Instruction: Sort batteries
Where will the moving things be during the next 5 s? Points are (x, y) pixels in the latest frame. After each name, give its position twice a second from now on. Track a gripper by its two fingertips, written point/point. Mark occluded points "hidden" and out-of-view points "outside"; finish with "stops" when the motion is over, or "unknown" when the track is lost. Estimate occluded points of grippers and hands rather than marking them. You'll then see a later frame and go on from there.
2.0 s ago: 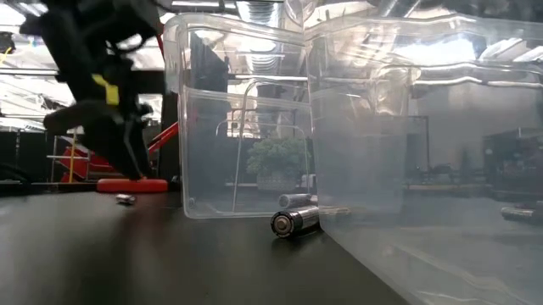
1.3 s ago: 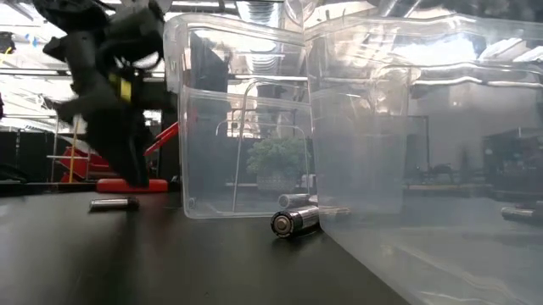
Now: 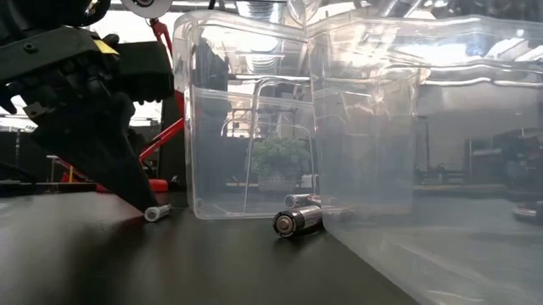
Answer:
slim silver and black battery: (158, 213) (158, 213) (158, 213) (158, 213) (157, 213) (150, 212) (133, 211) (119, 210) (109, 210) (88, 192) (90, 120)
robot's left gripper: (153, 206)/(146, 201) (153, 205)/(150, 197) (160, 205)/(168, 193) (155, 210)/(164, 198) (143, 227)/(151, 222) (121, 238)/(126, 237) (117, 236)/(111, 240) (93, 234)/(79, 240) (80, 238)/(77, 239) (85, 209)/(84, 210) (96, 133)/(94, 132)

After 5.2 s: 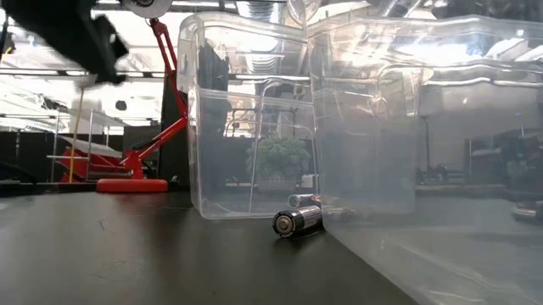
slim silver and black battery: (100, 80) (159, 82) (217, 84) (248, 154) (254, 200) (255, 200) (255, 200) (252, 200) (244, 200) (236, 200) (216, 200)
clear plastic bin: (299, 121) (299, 121) (299, 121) (299, 121) (299, 121) (299, 121) (299, 121) (291, 121) (273, 120) (254, 119) (230, 119)
thick silver battery: (303, 201) (303, 201) (303, 201) (303, 201) (303, 201) (303, 201) (303, 201) (297, 201) (282, 200) (268, 199) (244, 199)
thick silver battery: (326, 202) (326, 202) (326, 202) (326, 202) (326, 202) (326, 202) (326, 202) (320, 201) (306, 201) (293, 200) (268, 200)
slim silver and black battery: (208, 203) (208, 203) (208, 203) (208, 203) (208, 203) (208, 203) (208, 203) (200, 203) (179, 203) (158, 203) (133, 203)
robot's left gripper: (118, 74)/(116, 72) (225, 6)/(225, 4) (250, 71)/(250, 70) (245, 85)/(246, 80) (250, 51)/(250, 45) (229, 68)/(230, 64) (227, 62)/(230, 56) (212, 61)/(214, 55) (198, 64)/(199, 58) (192, 75)/(193, 70) (196, 66)/(196, 61)
robot's right gripper: outside/(428, 14) outside/(428, 14) outside/(427, 17) outside/(425, 24) outside/(422, 33) (427, 56)/(409, 86) (419, 87)/(406, 108) (428, 92)/(411, 112) (396, 113)/(385, 133) (339, 118)/(338, 134) (293, 122)/(298, 132)

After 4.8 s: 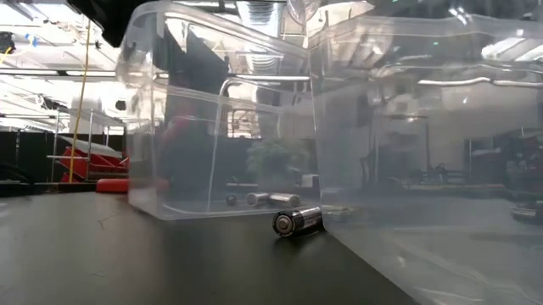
slim silver and black battery: (232, 200) (193, 200) (155, 199) (133, 198) (132, 198) (135, 198) (141, 198) (126, 197) (119, 197) stops
clear plastic bin: (243, 119) (211, 119) (180, 119) (174, 119) (174, 119) (174, 119) (173, 121) (167, 124) stops
thick silver battery: (259, 199) (221, 199) (183, 198) (158, 198) (159, 197) (165, 197) (176, 197) (180, 197) stops
thick silver battery: (284, 200) (244, 200) (203, 200) (184, 200) (187, 200) (195, 200) (203, 199) stops
slim silver and black battery: (146, 203) (114, 203) (83, 203) (76, 203) (76, 203) (76, 203) (74, 202) (69, 201) stops
robot's left gripper: (193, 73)/(194, 68) (196, 66)/(197, 60) outside outside outside outside (210, 41)/(182, 23) (214, 13)/(201, 4) outside (221, 7)/(215, 6) (226, 8)/(222, 9)
robot's right gripper: (310, 120)/(313, 131) (269, 129)/(277, 137) (302, 117)/(306, 125) (392, 131)/(389, 140) (421, 129)/(415, 141) (421, 129)/(415, 141) (439, 125)/(426, 139) (467, 139)/(474, 146) (493, 167)/(493, 168) (515, 189)/(498, 182) (520, 210)/(505, 198)

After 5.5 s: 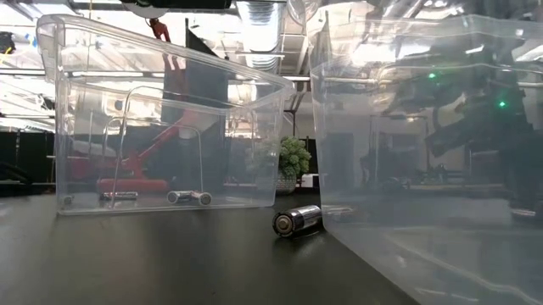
clear plastic bin: (441, 151) (441, 151) (441, 151) (441, 151) (441, 151) (441, 151) (441, 151) (443, 144) (451, 108) (450, 123) (448, 137)
robot's left gripper: (230, 2)/(225, 2) (230, 2)/(225, 3) (230, 3)/(225, 3) (230, 3)/(225, 3) (230, 3)/(225, 3) (230, 3)/(225, 3) outside outside outside (258, 13)/(254, 8) outside
robot's right gripper: (502, 219)/(494, 208) (489, 217)/(488, 214) (462, 207)/(461, 206) (449, 207)/(449, 206) (452, 207)/(452, 207) (420, 143)/(420, 142) (380, 112)/(385, 114) (378, 146)/(381, 145) (389, 156)/(391, 157) (362, 98)/(363, 102) (383, 41)/(383, 48)

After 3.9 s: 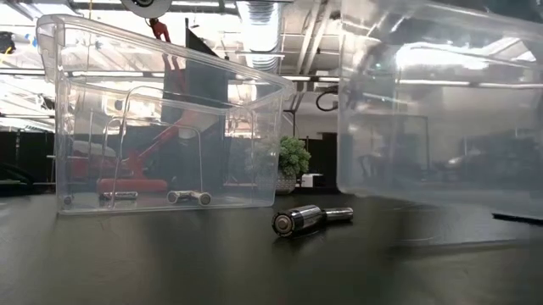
thick silver and black battery: (299, 221) (299, 221) (299, 221) (299, 221) (299, 221) (299, 221) (299, 221) (304, 221) (309, 221) (296, 220) (239, 207)
clear plastic bin: (451, 105) (450, 120) (449, 134) (447, 149) stops
robot's left gripper: outside (251, 2)/outside outside (264, 62)/(232, 32) (256, 178)/(260, 185) (279, 182)/(295, 187) (281, 197)/(301, 206) (286, 224)/(310, 239) (278, 239)/(294, 255) (271, 248)/(274, 253) (228, 205)/(228, 207)
robot's right gripper: (390, 158)/(391, 158) (369, 117)/(370, 120) (377, 48)/(377, 54) (404, 18)/(402, 29) (404, 4)/(402, 16) (400, 4)/(397, 16) (394, 10)/(391, 22) stops

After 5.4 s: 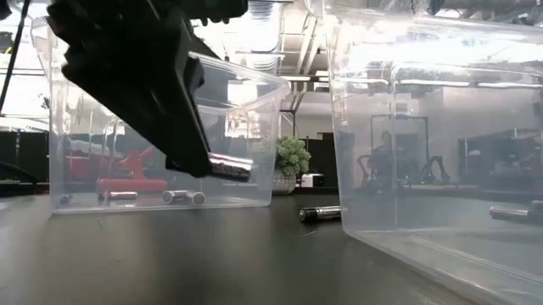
slim silver and black battery: (119, 197) (119, 196) (120, 196) (120, 196) (120, 196) (120, 196) (120, 196) (124, 195) (123, 196) (119, 196) (132, 196)
thick silver and black battery: (210, 165) (186, 88) (160, 5) hidden (194, 43) (194, 75) (189, 121) (186, 141) (188, 141) (179, 186) (182, 186)
clear plastic bin: (160, 125) (146, 127) (143, 128) (143, 128) (143, 128) (143, 128) (144, 129) (146, 133) (145, 132) (145, 129) (176, 133)
thick silver battery: (176, 197) (167, 196) (165, 196) (165, 196) (165, 196) (165, 196) (165, 196) (166, 195) (162, 196) (161, 195) (182, 191)
thick silver battery: (195, 198) (177, 198) (167, 197) (167, 197) (167, 197) (167, 197) (167, 197) (165, 197) (161, 197) (165, 197) (193, 193)
slim silver and black battery: (65, 199) (65, 198) (65, 197) (65, 197) (65, 197) (65, 197) (67, 197) (73, 196) (72, 196) (67, 197) (95, 198)
robot's left gripper: (207, 165)/(205, 165) (189, 89)/(185, 85) outside outside (196, 45)/(197, 44) (195, 82)/(196, 81) (185, 124)/(186, 124) (182, 143)/(183, 142) (183, 142)/(184, 141) (181, 141)/(181, 139) (200, 110)/(200, 105)
robot's right gripper: (392, 11)/(389, 23) (392, 11)/(389, 23) (392, 12)/(389, 23) outside/(400, 12) (417, 8)/(406, 22) (448, 41)/(433, 56) (465, 33)/(446, 50) (464, 34)/(445, 50) (464, 33)/(445, 50) (464, 33)/(445, 50) (445, 27)/(430, 43)

